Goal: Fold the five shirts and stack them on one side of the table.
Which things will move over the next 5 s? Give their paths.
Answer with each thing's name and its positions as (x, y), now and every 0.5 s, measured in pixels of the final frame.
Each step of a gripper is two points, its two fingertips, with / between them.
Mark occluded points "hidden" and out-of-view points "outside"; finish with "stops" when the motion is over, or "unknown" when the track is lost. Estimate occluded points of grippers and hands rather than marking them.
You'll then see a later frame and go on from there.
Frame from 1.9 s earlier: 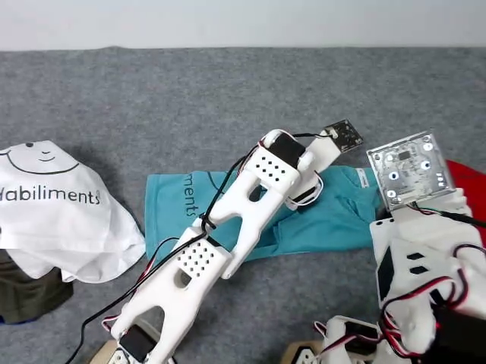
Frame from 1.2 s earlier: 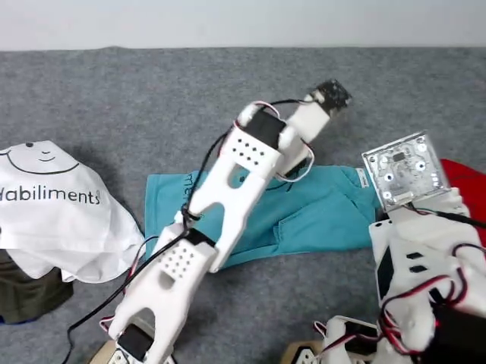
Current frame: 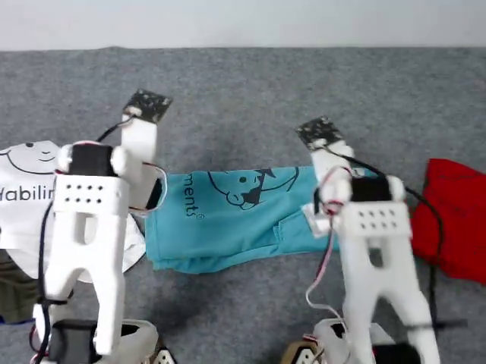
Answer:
teal printed shirt: (262, 216) (262, 216) (264, 217) (264, 217) (264, 217) (263, 217) (261, 217) (238, 217) (241, 217) (265, 217) (286, 217)
left gripper: (150, 219)/(133, 213) (163, 238)/(151, 234) (156, 246)/(145, 240) (163, 240)/(144, 231) (170, 233)/(143, 223) (174, 229)/(146, 219) (172, 228)/(156, 222) (142, 217)/(133, 213) (172, 208)/(164, 204) (243, 202)/(235, 197) (299, 202)/(291, 196)
right gripper: (323, 242)/(334, 237) (301, 240)/(311, 236) (320, 248)/(330, 244) (320, 236)/(331, 232) (321, 225)/(332, 220) (324, 220)/(335, 215) (331, 225)/(342, 221) (343, 227)/(354, 224) (351, 227)/(362, 224) (391, 235)/(402, 234) (415, 242)/(426, 242)

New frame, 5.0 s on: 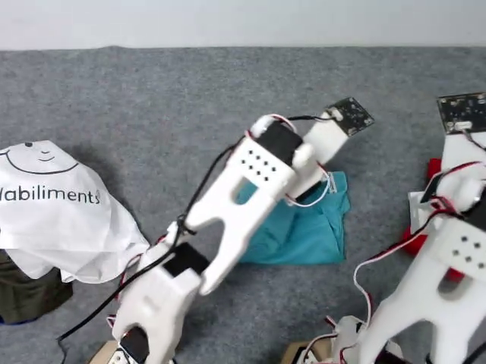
left gripper: (299, 202)/(291, 196) (323, 212)/(312, 206) (235, 165)/(217, 157) (148, 162)/(129, 158) (132, 165)/(114, 162) (132, 165)/(114, 162) (141, 167)/(123, 163) (184, 173)/(169, 169) (224, 179)/(212, 174) (250, 180)/(240, 176) (241, 176)/(231, 172)
right gripper: (415, 242)/(426, 242) (413, 244)/(424, 244) (392, 235)/(403, 234) (295, 213)/(312, 207) (286, 229)/(299, 224) (291, 209)/(302, 204) (298, 192)/(308, 187) (319, 186)/(329, 182) (331, 185)/(340, 180) (330, 187)/(339, 183) (340, 183)/(349, 180)

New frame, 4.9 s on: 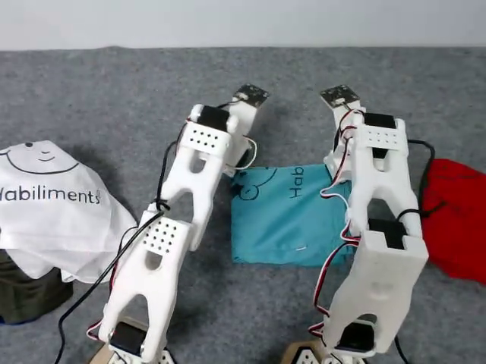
teal printed shirt: (292, 215) (292, 215) (292, 216) (292, 216) (292, 216) (292, 216) (292, 216) (291, 216) (290, 214) (299, 190) (303, 182)
left gripper: (238, 177)/(229, 173) (252, 171)/(242, 166) (239, 176)/(229, 172) (185, 163)/(174, 160) (122, 161)/(110, 160) (60, 192)/(48, 195) stops
right gripper: (339, 184)/(349, 180) (343, 180)/(352, 176) (345, 189)/(354, 185) (339, 202)/(349, 198) (330, 222)/(340, 218) (324, 256)/(337, 251) (317, 239)/(336, 236) (308, 240)/(334, 240) (302, 243)/(323, 243) (319, 198)/(331, 196) (326, 184)/(335, 179)

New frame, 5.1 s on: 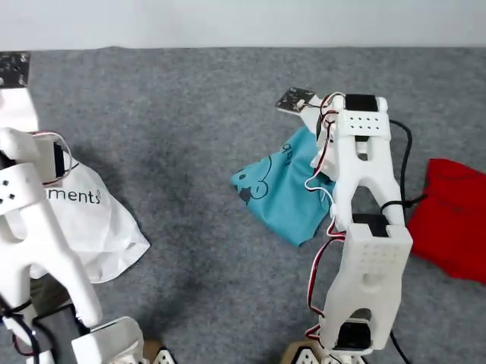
teal printed shirt: (303, 181) (304, 181) (305, 181) (305, 181) (305, 181) (304, 181) (302, 180) (301, 180) (355, 178) (409, 177) (444, 178)
right gripper: (327, 183)/(335, 177) (340, 184)/(350, 178) (353, 186)/(365, 178) (332, 169)/(354, 168) (319, 174)/(344, 182) (313, 178)/(335, 186) (309, 180)/(325, 187) (305, 182)/(316, 187) (363, 178)/(374, 182) (421, 174)/(431, 177) (461, 179)/(471, 182)

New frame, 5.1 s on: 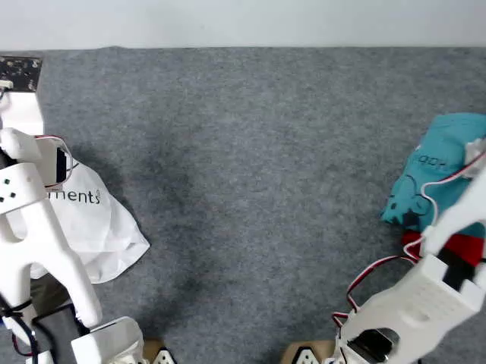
teal printed shirt: (450, 178) (452, 197) (452, 197) (452, 197) (450, 196) (448, 195) (448, 196) (448, 196) (449, 196) (452, 197) (454, 198)
left gripper: (62, 198)/(51, 200) (79, 197)/(68, 196) stops
right gripper: (469, 180)/(478, 184) outside outside outside outside (468, 228)/(478, 234) (475, 224)/(484, 230) (475, 224)/(484, 230) outside outside outside

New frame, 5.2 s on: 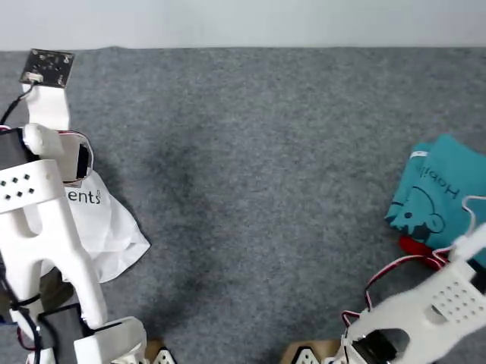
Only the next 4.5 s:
white printed shirt: (59, 213) (59, 213) (59, 213) (59, 213) (59, 213) (59, 213) (59, 213) (59, 212) (57, 210) (77, 200)
left gripper: (79, 197)/(68, 196) (79, 197)/(68, 196) (79, 197)/(68, 196) (79, 197)/(68, 196) (79, 197)/(68, 196) (65, 207)/(49, 207) (47, 218)/(26, 221) (36, 219)/(17, 222) (29, 212)/(19, 213) (68, 188)/(60, 187)
right gripper: outside (434, 202)/(443, 206) (420, 192)/(430, 195) (422, 178)/(432, 181) (408, 176)/(418, 178) (397, 192)/(407, 194) (388, 211)/(398, 213) (382, 228)/(392, 229) (377, 243)/(388, 244) (374, 257)/(386, 257)

